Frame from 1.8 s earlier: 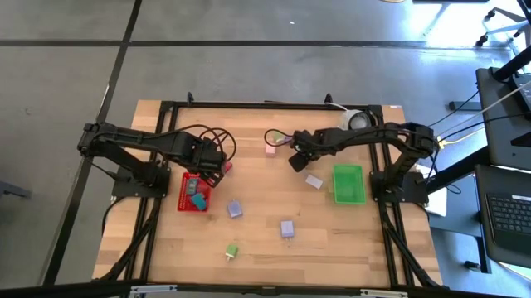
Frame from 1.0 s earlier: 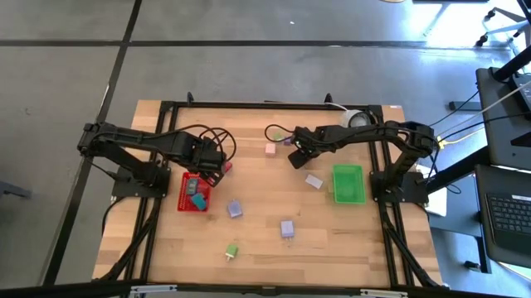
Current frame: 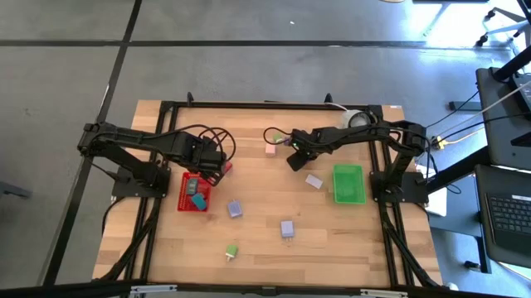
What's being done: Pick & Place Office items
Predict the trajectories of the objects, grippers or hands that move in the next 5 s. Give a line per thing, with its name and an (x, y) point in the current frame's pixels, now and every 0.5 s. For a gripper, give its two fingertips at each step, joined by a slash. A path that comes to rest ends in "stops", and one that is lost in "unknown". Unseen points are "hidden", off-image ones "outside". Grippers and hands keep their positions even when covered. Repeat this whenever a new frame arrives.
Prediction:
small blue stapler: hidden hidden hidden hidden hidden (286, 121) (289, 128) (290, 141) (289, 148) stops
robot's left gripper: (200, 164)/(207, 169) (200, 164)/(208, 169) (201, 164)/(209, 169) (201, 164)/(209, 169) (205, 159)/(213, 164) (233, 137)/(241, 142) (263, 129)/(270, 134) (276, 140)/(285, 141) (284, 147)/(292, 147) (284, 147)/(288, 147) (285, 147)/(288, 147)
robot's right gripper: (299, 159)/(307, 154) (299, 161)/(308, 155) (299, 158)/(307, 153) (300, 157)/(306, 154) (294, 139)/(299, 134) (284, 121)/(288, 114) (288, 133)/(292, 125) (290, 147)/(294, 139) (287, 154)/(290, 146) stops

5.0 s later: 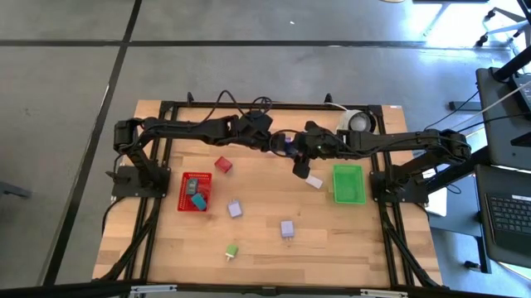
small blue stapler: (290, 149) (288, 148) (239, 165) (205, 179) (198, 183) stops
robot's left gripper: (285, 147)/(288, 147) (282, 145)/(284, 145) (238, 155)/(241, 156) (185, 180)/(188, 181) (190, 172)/(194, 174) (195, 179)/(198, 181) (198, 179)/(203, 182) (206, 176)/(213, 181) (213, 168)/(220, 173) (213, 168)/(220, 172) (213, 161)/(221, 166)
robot's right gripper: (286, 156)/(289, 145) (306, 159)/(311, 143) (312, 155)/(316, 140) (299, 149)/(304, 133) (296, 147)/(302, 132) (296, 147)/(302, 132) (296, 144)/(304, 130) (297, 154)/(306, 143) (298, 159)/(307, 148) (295, 159)/(304, 150) (297, 156)/(302, 151)

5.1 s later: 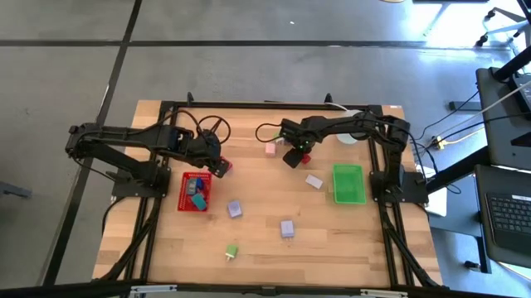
slim red stapler: (303, 156) (296, 131) (287, 105) (287, 96) (284, 91) (279, 93) (278, 94) (277, 93) (275, 91) (266, 86) (266, 123)
robot's left gripper: (213, 160)/(221, 164) (218, 151)/(226, 155) (235, 127)/(243, 131) (260, 114)/(263, 124) (267, 100)/(277, 114) (268, 94)/(281, 109) (268, 93)/(280, 106) (273, 98)/(277, 103) (272, 97)/(275, 101) (262, 92)/(265, 95) (262, 127)/(265, 130)
robot's right gripper: (297, 156)/(302, 151) (285, 131)/(291, 126) (284, 100)/(287, 92) (290, 89)/(291, 81) (284, 85)/(284, 80) (280, 86)/(280, 83) (279, 88)/(279, 85) (279, 88)/(279, 85) (279, 93)/(277, 87) (289, 116)/(288, 105) (309, 144)/(319, 131)

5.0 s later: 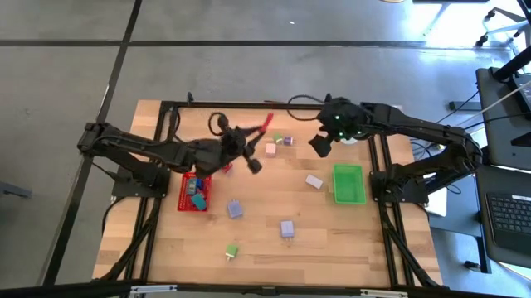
slim red stapler: (266, 123) hidden hidden hidden (187, 202) stops
small purple and white charger: (288, 141) (288, 141) hidden hidden hidden hidden hidden hidden (261, 113) (266, 122) (271, 134)
robot's left gripper: (262, 127)/(265, 130) (225, 185)/(227, 187) (193, 198)/(195, 200) (189, 194)/(195, 200) (201, 171)/(206, 177) (205, 162)/(211, 167) (207, 159)/(212, 164) (207, 152)/(213, 157) (205, 140)/(212, 145) (206, 127)/(214, 131) (207, 123)/(214, 128)
robot's right gripper: (309, 144)/(319, 131) (303, 159)/(313, 145) (297, 166)/(307, 152) (291, 165)/(302, 152) (287, 153)/(295, 137) (287, 146)/(292, 130) (287, 148)/(290, 134) (287, 142)/(290, 137) (260, 120)/(264, 115) (261, 123)/(263, 115) (290, 161)/(294, 156)

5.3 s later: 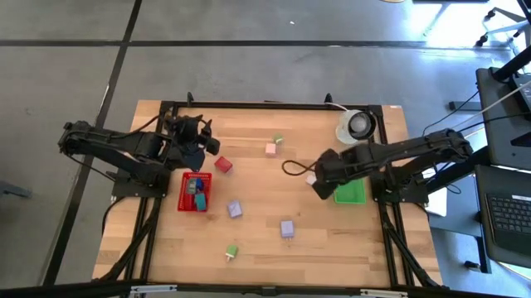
lavender wall charger: (287, 229) (287, 229) (287, 229) (287, 229) (287, 229) (287, 229) (287, 229) (287, 229) (287, 229) (288, 229) (289, 186)
robot's left gripper: (203, 116)/(211, 120) (207, 119)/(215, 123) (213, 127)/(219, 133) (214, 131)/(222, 140) (213, 129)/(222, 139) (216, 140)/(225, 150) (218, 151)/(226, 161) (218, 159)/(226, 170) (218, 157)/(226, 168) (218, 158)/(227, 168) (218, 153)/(227, 163)
robot's right gripper: (327, 183)/(333, 178) (345, 188)/(352, 185) (344, 188)/(355, 184) (339, 180)/(354, 172) (302, 185)/(315, 179) (288, 213)/(295, 201) (290, 230)/(290, 214) (287, 236)/(286, 216) (285, 238)/(284, 218) (285, 235)/(285, 220) (277, 206)/(281, 192)

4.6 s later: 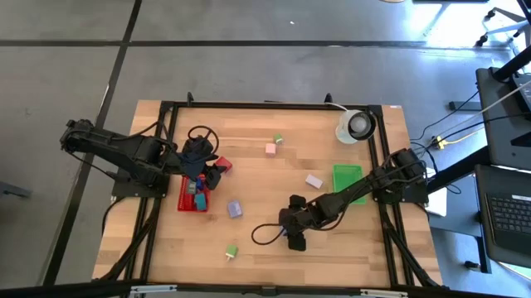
lavender wall charger: (288, 228) (289, 179) (296, 151) (304, 145) hidden hidden hidden hidden hidden (349, 176) (349, 176)
robot's left gripper: (218, 158)/(227, 168) (218, 151)/(227, 161) (212, 132)/(224, 141) (212, 129)/(223, 141) (212, 129)/(223, 140) (209, 122)/(222, 133) (219, 135)/(230, 144) (224, 176)/(231, 186) (234, 200)/(229, 214) (238, 203)/(226, 210) (239, 206)/(230, 210)
robot's right gripper: (285, 234)/(286, 220) (276, 197)/(281, 183) (286, 149)/(296, 135) (312, 161)/(325, 154) (338, 183)/(352, 179) (343, 183)/(357, 178) (340, 186)/(355, 178) (338, 187)/(352, 178) (325, 167)/(335, 153) (320, 168)/(333, 157) (318, 167)/(332, 158)

